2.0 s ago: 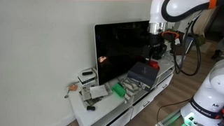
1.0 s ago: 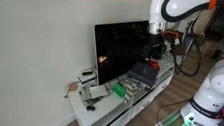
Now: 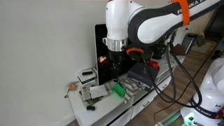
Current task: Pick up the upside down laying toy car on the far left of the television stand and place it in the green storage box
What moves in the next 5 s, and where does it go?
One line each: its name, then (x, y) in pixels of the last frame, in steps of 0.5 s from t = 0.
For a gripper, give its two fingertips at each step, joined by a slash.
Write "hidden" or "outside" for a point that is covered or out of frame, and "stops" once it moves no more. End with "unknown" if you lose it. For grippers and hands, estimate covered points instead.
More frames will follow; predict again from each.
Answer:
gripper: (119, 70)/(116, 80) (119, 69)/(116, 80) (112, 83)/(109, 93) (105, 91)/(102, 101) (102, 91)/(98, 100) (102, 91)/(98, 101) (98, 100)/(96, 110) (95, 100)/(93, 110) (92, 102)/(90, 112) (91, 105)/(89, 112) (90, 105)/(89, 109)

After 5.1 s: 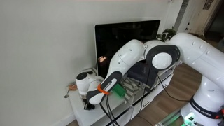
black toy car: (91, 107) (93, 102) (102, 98) (114, 91) (113, 91) (117, 88) (122, 84) (125, 84) (124, 85) (122, 85) (121, 85)
gripper: (90, 105)/(89, 109) (93, 100)/(91, 103) (101, 96)/(100, 99) (114, 89)/(112, 92) (113, 90)/(111, 93) (118, 86)/(115, 88) (124, 82)/(122, 84) (129, 82)/(127, 84) (128, 83)/(125, 85) (123, 84)/(120, 86) (122, 84)/(119, 86)

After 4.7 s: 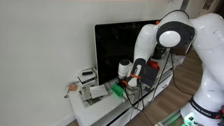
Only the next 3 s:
gripper: (122, 84)/(120, 86) (123, 84)/(119, 86) (123, 83)/(119, 85) (122, 82)/(120, 83) (124, 81)/(123, 82) (134, 78)/(129, 80) (138, 76)/(131, 80)

